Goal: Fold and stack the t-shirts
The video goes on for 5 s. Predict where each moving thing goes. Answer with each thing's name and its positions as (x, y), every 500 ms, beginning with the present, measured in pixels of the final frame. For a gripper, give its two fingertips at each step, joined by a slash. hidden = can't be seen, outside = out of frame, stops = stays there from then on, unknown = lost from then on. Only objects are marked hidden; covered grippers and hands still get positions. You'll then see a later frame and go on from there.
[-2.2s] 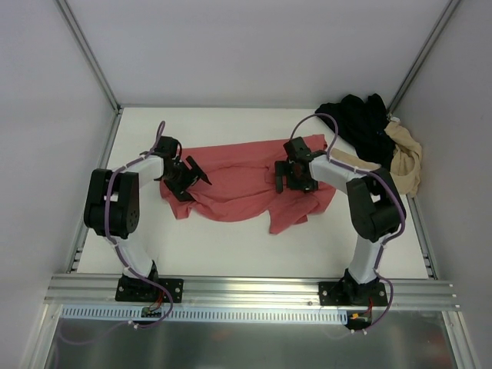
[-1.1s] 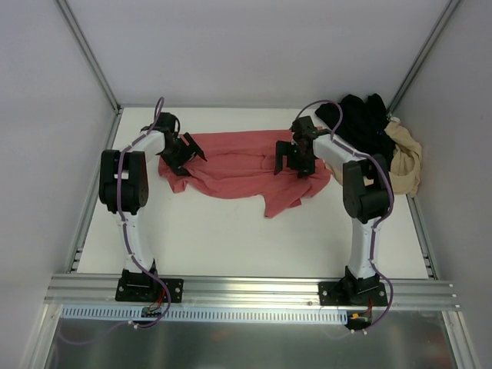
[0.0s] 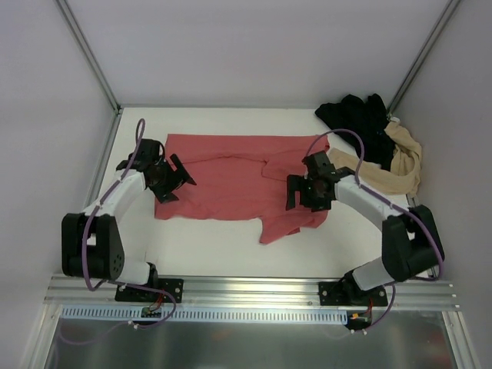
robot's left gripper: (178, 197)/(195, 183) (174, 199)/(193, 188) (173, 207)/(192, 196) (173, 209)/(192, 198) (173, 210)/(193, 199) (173, 211)/(193, 201) (172, 211)/(192, 201) (171, 212)/(191, 202) (166, 226)/(186, 213) (153, 234)/(173, 220) (154, 226)/(172, 211)
robot's right gripper: (287, 208)/(311, 209) (301, 235)/(319, 236) (293, 239)/(308, 240) (288, 230)/(299, 231) (298, 232)/(310, 234) (295, 229)/(307, 230) (296, 226)/(300, 226) (302, 231)/(302, 231) (317, 233)/(317, 233) stops

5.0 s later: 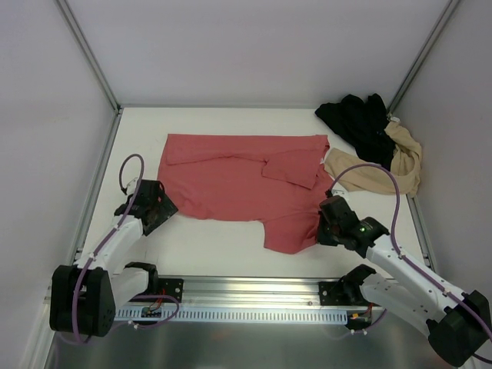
red t-shirt: (248, 183) (248, 183) (248, 183) (248, 184) (247, 184) (246, 181) (246, 177) (245, 174) (243, 172) stops
robot's left gripper: (154, 226)/(172, 211) (152, 223)/(169, 208) (156, 219)/(167, 210) (158, 215)/(158, 214) (154, 216)/(155, 215) (153, 218)/(153, 217) (153, 201)/(154, 200) (154, 181)/(155, 180) (156, 170)/(157, 168) (137, 170)/(156, 153) (155, 183)/(174, 167)
robot's right gripper: (317, 237)/(317, 237) (316, 238)/(316, 238) (316, 238)/(316, 238) (317, 239)/(317, 239) (327, 233)/(327, 233) (332, 231)/(332, 231) (322, 192)/(322, 192) (318, 155)/(318, 155) (314, 141)/(319, 143) (306, 149)/(328, 156) (283, 171)/(306, 175)

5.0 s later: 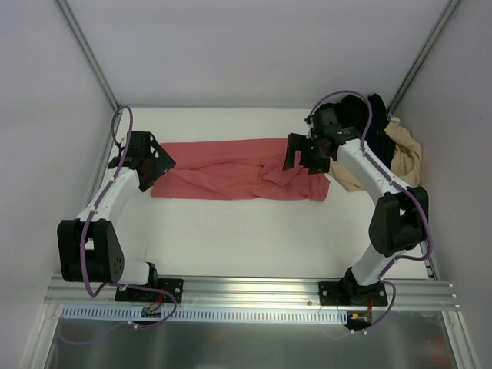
robot's left gripper: (153, 182)/(172, 166) (167, 187)/(187, 174) (169, 191)/(189, 179) (169, 194)/(190, 182) (169, 196)/(190, 185) (170, 196)/(191, 185) (171, 197)/(192, 186) stops
robot's right gripper: (285, 168)/(309, 172) (276, 187)/(289, 190) (274, 182)/(284, 183) (279, 184)/(279, 184) (281, 157)/(281, 157) (272, 148)/(292, 153) (278, 155)/(301, 159) (278, 156)/(300, 160) (275, 167)/(296, 172) (273, 168)/(294, 173) (269, 172)/(291, 176)

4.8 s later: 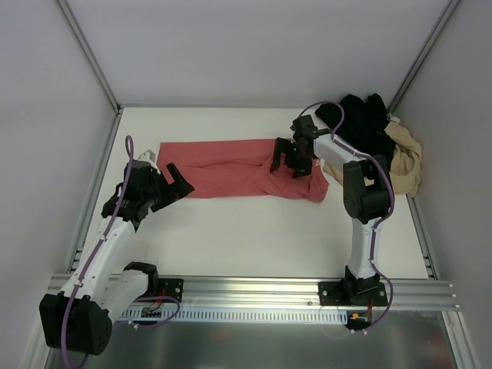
robot's right gripper: (272, 171)/(293, 176) (270, 169)/(292, 173) (271, 153)/(293, 156) (267, 160)/(286, 163) (269, 156)/(276, 158) (271, 158)/(271, 158) (271, 155)/(271, 155) (260, 145)/(280, 147) (271, 139)/(294, 138) (275, 168)/(299, 166) (279, 171)/(302, 170)

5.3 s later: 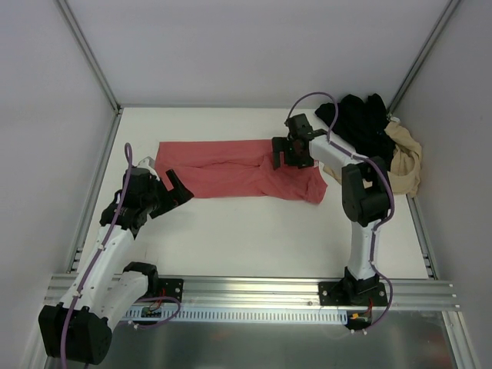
robot's left gripper: (170, 205)/(192, 194) (171, 205)/(192, 194) (171, 205)/(192, 194) (168, 205)/(190, 194) (157, 170)/(181, 158) (152, 169)/(173, 157) (159, 177)/(177, 165) (160, 175)/(174, 167) (157, 171)/(172, 162) (164, 168)/(167, 166) (161, 167)/(162, 167)
robot's right gripper: (276, 167)/(299, 167) (274, 160)/(297, 159) (278, 154)/(300, 155) (286, 154)/(309, 154) (292, 158)/(317, 159) (298, 177)/(323, 178) (298, 182)/(323, 182) (297, 185)/(322, 185) (296, 187)/(321, 187) (296, 187)/(321, 188) (294, 192)/(319, 192)

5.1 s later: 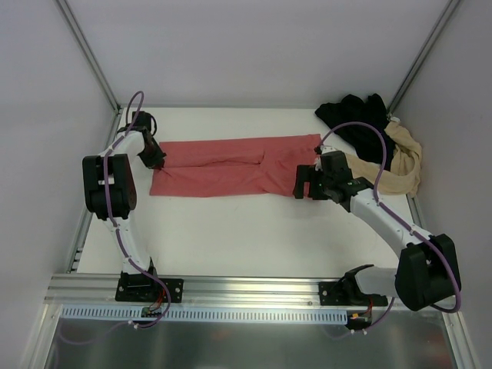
red t-shirt: (240, 167) (238, 167) (238, 165) (237, 162) (236, 158) (235, 154) (234, 151) stops
robot's left gripper: (161, 168)/(161, 167) (143, 173)/(164, 162) (136, 158)/(159, 143) (142, 174)/(165, 159) (145, 182)/(168, 168) (151, 191)/(174, 178) (147, 187)/(171, 176) (162, 146)/(188, 155) (166, 158)/(189, 168) (168, 171)/(190, 181) (174, 180)/(196, 186)
robot's right gripper: (294, 192)/(318, 192) (294, 193)/(318, 194) (283, 193)/(306, 195) (280, 179)/(302, 182) (282, 150)/(302, 157) (278, 129)/(296, 137) (298, 126)/(319, 133) (305, 180)/(326, 185) (305, 212)/(326, 215) stops

